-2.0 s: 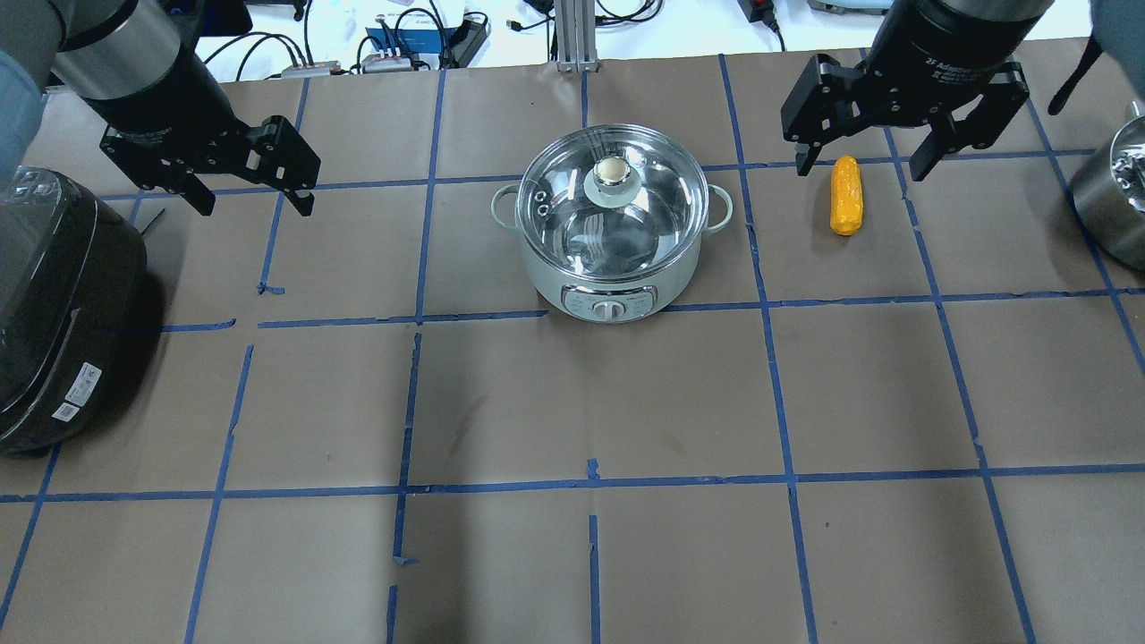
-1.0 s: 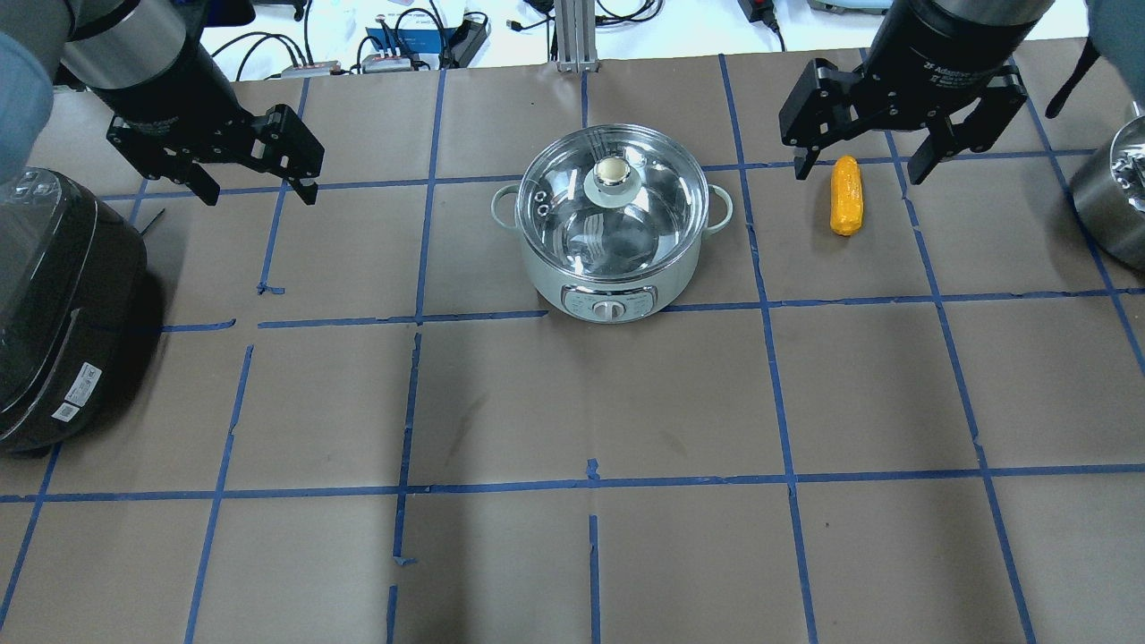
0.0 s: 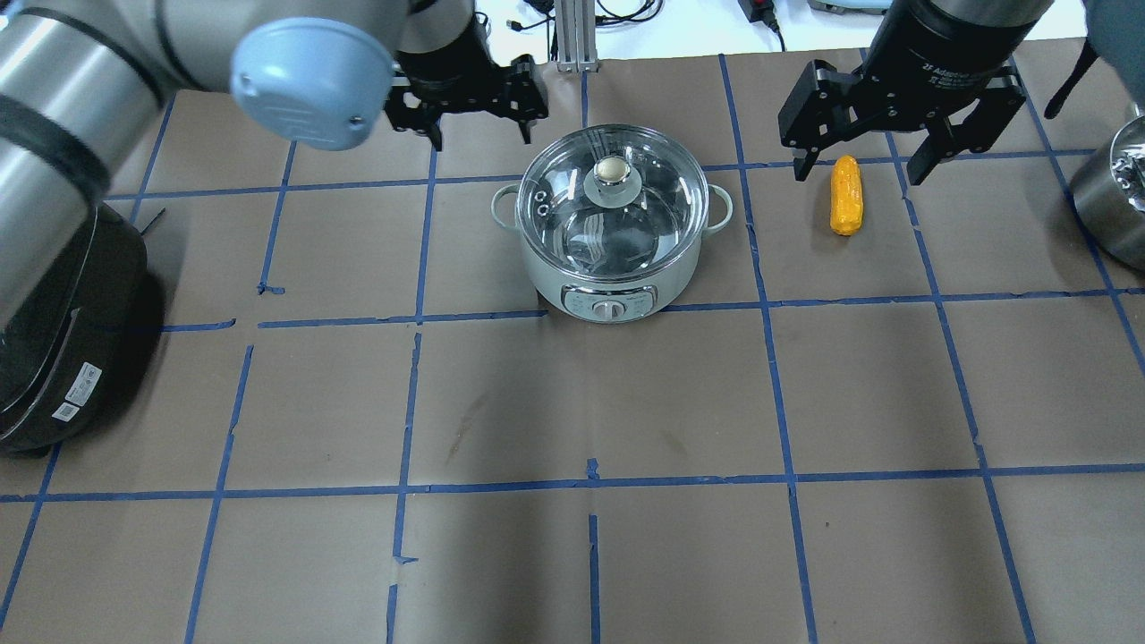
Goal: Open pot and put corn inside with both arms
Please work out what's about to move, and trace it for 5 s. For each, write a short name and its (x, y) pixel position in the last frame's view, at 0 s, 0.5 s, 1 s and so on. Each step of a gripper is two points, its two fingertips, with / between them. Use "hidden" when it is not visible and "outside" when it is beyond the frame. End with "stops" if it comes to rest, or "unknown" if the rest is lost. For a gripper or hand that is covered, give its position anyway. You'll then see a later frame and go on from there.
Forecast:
glass pot lid: (612, 199) (612, 199) (612, 199) (612, 199) (614, 195) (520, 151) (338, 154) (329, 213) (335, 233) (343, 240) (343, 240)
robot's left gripper: (496, 143)/(573, 132) (556, 159)/(628, 143) (573, 177)/(643, 161) (578, 183)/(644, 168) (592, 173)/(630, 164) (493, 120)/(533, 113) (318, 129)/(355, 126) (304, 198)/(336, 197) (316, 216)/(347, 215) (294, 201)/(347, 200) (245, 183)/(317, 184)

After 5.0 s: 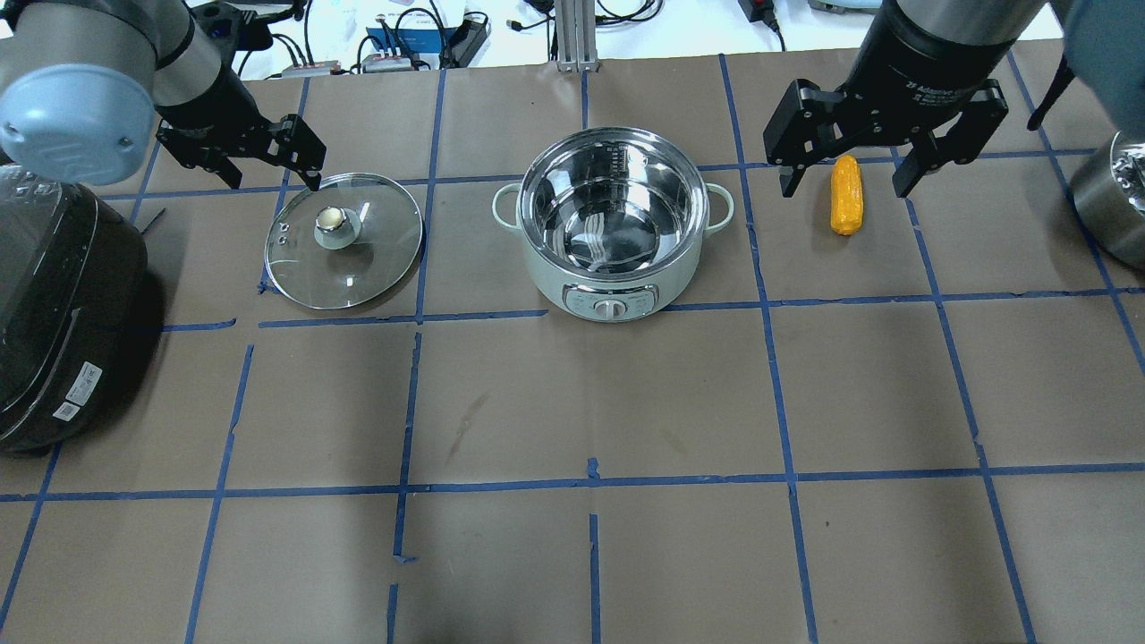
yellow corn cob: (846, 195) (846, 195) (846, 195) (846, 195) (846, 195) (846, 195) (846, 195) (844, 185) (773, 157) (637, 173) (624, 191)
robot's left gripper: (245, 183)/(317, 184) (257, 193)/(340, 202) (262, 191)/(347, 203) (261, 184)/(346, 194) (260, 153)/(345, 163) (262, 155)/(348, 164) (236, 179)/(325, 192) (216, 191)/(307, 204) (221, 188)/(311, 200) (233, 190)/(321, 200) (234, 193)/(322, 204)
robot's right gripper: (790, 188)/(894, 188) (790, 185)/(894, 186) (805, 176)/(908, 180) (876, 152)/(976, 162) (864, 147)/(946, 154) (822, 177)/(886, 181) (822, 201)/(877, 205) (840, 195)/(866, 197) (753, 148)/(783, 148) (616, 185)/(644, 183) (599, 223)/(625, 220)

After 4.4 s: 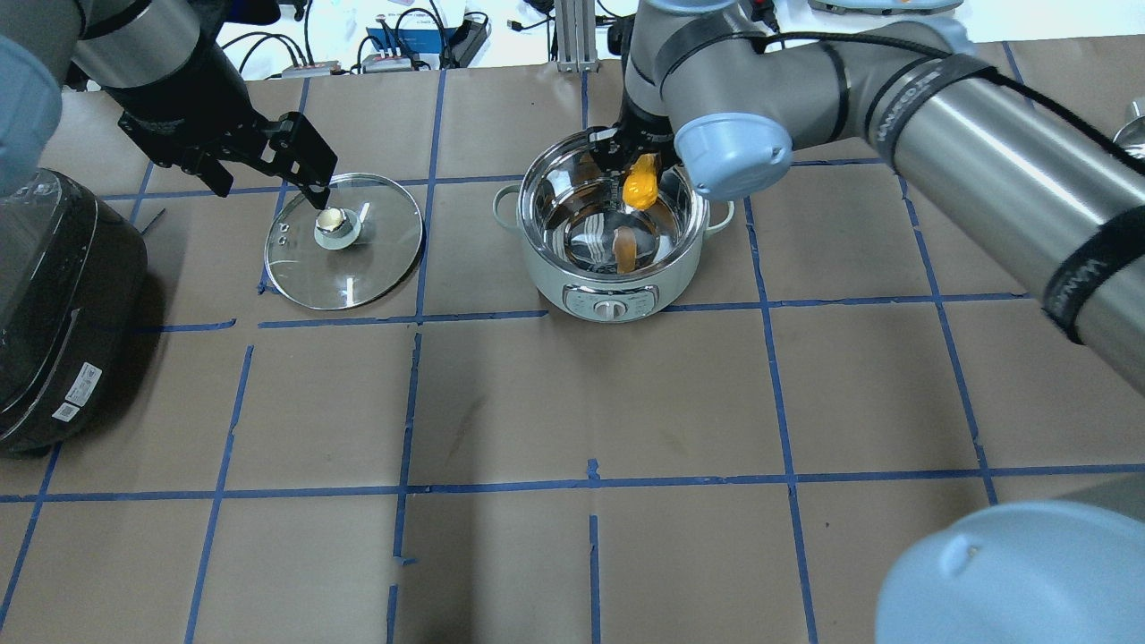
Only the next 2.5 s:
yellow corn cob: (639, 170) (626, 189) (614, 208) (607, 218) stops
robot's right gripper: (627, 177)/(656, 175) (599, 219)/(625, 216) (592, 223)/(635, 219) (612, 174)/(687, 169) (725, 186)/(820, 183) (767, 205)/(871, 199)

